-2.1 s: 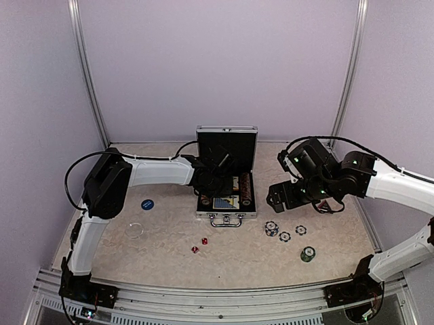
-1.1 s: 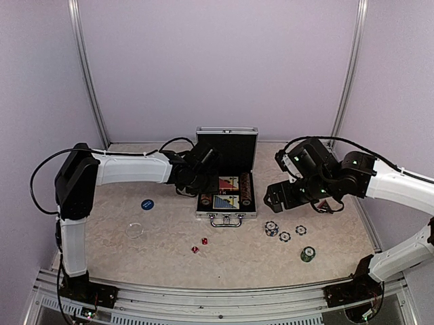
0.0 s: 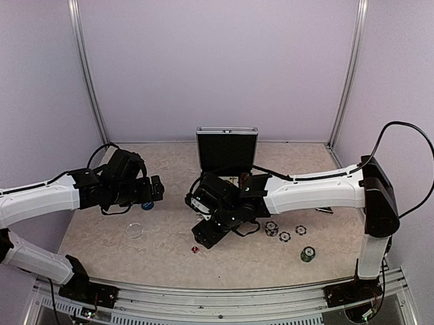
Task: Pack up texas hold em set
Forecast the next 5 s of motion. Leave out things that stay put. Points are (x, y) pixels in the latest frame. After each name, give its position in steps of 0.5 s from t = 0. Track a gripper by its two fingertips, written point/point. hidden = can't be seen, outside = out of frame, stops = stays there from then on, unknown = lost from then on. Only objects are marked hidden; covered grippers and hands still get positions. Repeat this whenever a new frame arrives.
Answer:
left gripper: (163, 196)/(161, 181) (157, 196)/(154, 180) (156, 199)/(153, 183) stops
right gripper: (206, 248)/(194, 236) (202, 251)/(190, 238) (202, 250)/(192, 239) (203, 249)/(194, 239) (203, 248)/(195, 240) (205, 238)/(198, 230) (217, 211)/(210, 203) (228, 194)/(221, 187) stops

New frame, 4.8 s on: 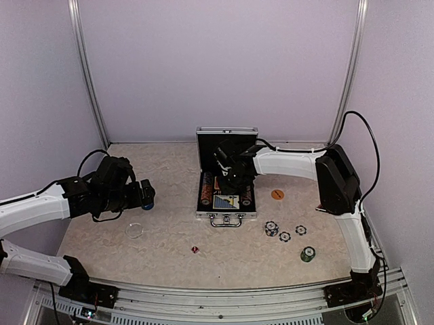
right gripper: (227, 194)/(221, 188) (227, 195)/(221, 189) (227, 195)/(221, 189) (227, 195)/(221, 189) (228, 195)/(220, 188) (226, 193)/(218, 184) (217, 210)/(207, 200) (206, 234)/(193, 223) (196, 255)/(182, 242) (197, 258)/(185, 246) (198, 259)/(187, 249)

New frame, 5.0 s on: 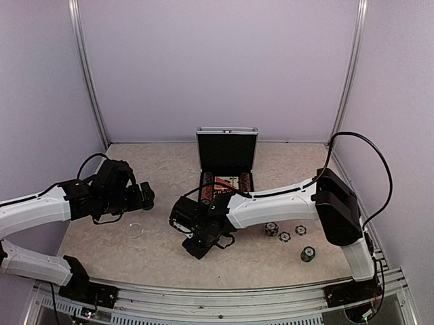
right gripper: (198, 259)/(187, 249) (200, 257)/(189, 247) (219, 207)/(212, 200) (230, 195)/(224, 188) (230, 194)/(223, 188) (230, 196)/(223, 190) (231, 199)/(224, 192) (230, 197)/(223, 190) (229, 193)/(223, 184) (229, 188)/(222, 178) (243, 196)/(239, 180)

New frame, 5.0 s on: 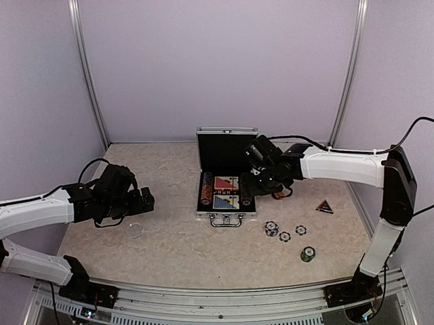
clear round dealer button: (134, 230) (134, 230) (134, 230) hidden (134, 230) (134, 230) (144, 222) hidden hidden hidden hidden
left gripper: (154, 207)/(151, 192) (153, 212)/(151, 196) (152, 226)/(150, 210) (153, 234)/(151, 217) (149, 234)/(147, 219) (147, 233)/(145, 219) (156, 224)/(154, 211) (176, 208)/(175, 195) (197, 198)/(196, 185) (217, 189)/(217, 177) (228, 188)/(228, 176)
right gripper: (244, 197)/(241, 180) (262, 210)/(258, 193) (262, 205)/(258, 187) (264, 201)/(260, 183) (264, 202)/(260, 183) (264, 201)/(260, 182) (264, 200)/(260, 181) (268, 198)/(264, 178) (269, 197)/(266, 178) stops

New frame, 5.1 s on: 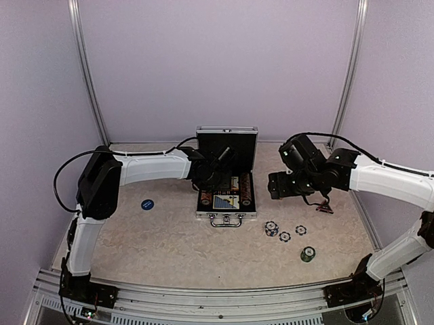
left gripper: (231, 188)/(231, 175) (234, 188)/(234, 175) (237, 188)/(237, 175) (239, 186)/(239, 174) (240, 186)/(240, 175) (239, 190)/(239, 178) (239, 193)/(239, 181) (238, 193)/(238, 180) (236, 193)/(236, 179) (232, 192)/(232, 178) (230, 189)/(230, 176)

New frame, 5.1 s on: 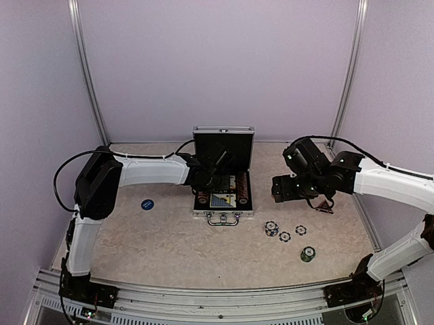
left gripper: (229, 189)/(229, 175) (220, 193)/(220, 178) (205, 198)/(204, 181) (188, 202)/(187, 185) (180, 204)/(178, 186) (178, 204)/(177, 186) (177, 205)/(177, 187) (177, 207)/(176, 189) stops
right gripper: (275, 202)/(272, 182) (278, 202)/(275, 182) (289, 200)/(287, 182) (302, 198)/(301, 181) (305, 203)/(306, 187) (308, 206)/(310, 191) (310, 207)/(312, 192) (310, 207)/(313, 193) (311, 209)/(314, 194) stops

